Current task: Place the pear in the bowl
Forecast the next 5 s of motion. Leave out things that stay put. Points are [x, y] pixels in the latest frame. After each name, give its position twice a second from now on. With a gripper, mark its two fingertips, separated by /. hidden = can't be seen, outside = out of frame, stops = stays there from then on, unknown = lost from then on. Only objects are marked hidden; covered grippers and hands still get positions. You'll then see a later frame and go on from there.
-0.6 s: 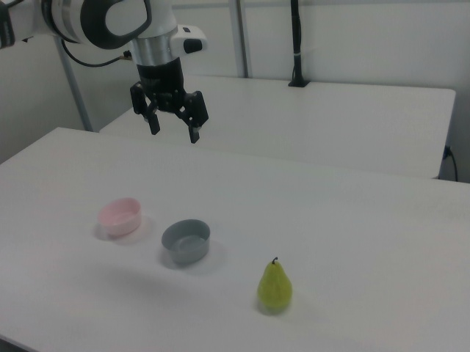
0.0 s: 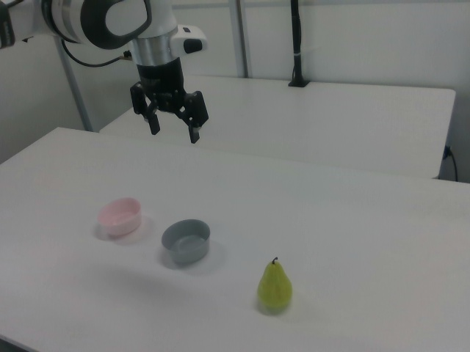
green pear: [275, 287] [275, 287] [275, 287] [275, 287] [275, 287] [275, 287] [275, 287] [275, 287] [275, 287] [273, 273] [272, 254]
gripper: [195, 141]/[159, 134] [195, 142]/[159, 134] [196, 142]/[159, 134] [208, 142]/[170, 136] [243, 165]/[201, 164] [283, 220]/[241, 218] [288, 259]/[248, 255] [290, 275]/[250, 270] [292, 285]/[255, 280] [291, 286]/[264, 283] [289, 260]/[261, 258]

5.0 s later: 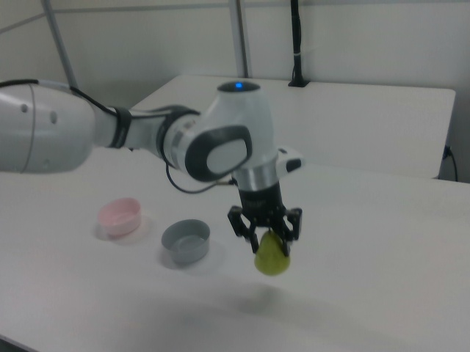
green pear: [272, 253] [237, 206] [202, 159] [164, 159] [126, 168] [120, 184] [118, 200] [121, 205] [125, 209] stops
gripper: [288, 257]/[260, 255] [260, 186]/[232, 185] [219, 156]/[193, 154] [168, 142]/[146, 139] [134, 167]/[114, 164] [127, 188]/[108, 185] [127, 201]/[108, 198] [129, 205]/[110, 202] [132, 198]/[105, 193] [136, 163]/[109, 157] [159, 145]/[133, 135]

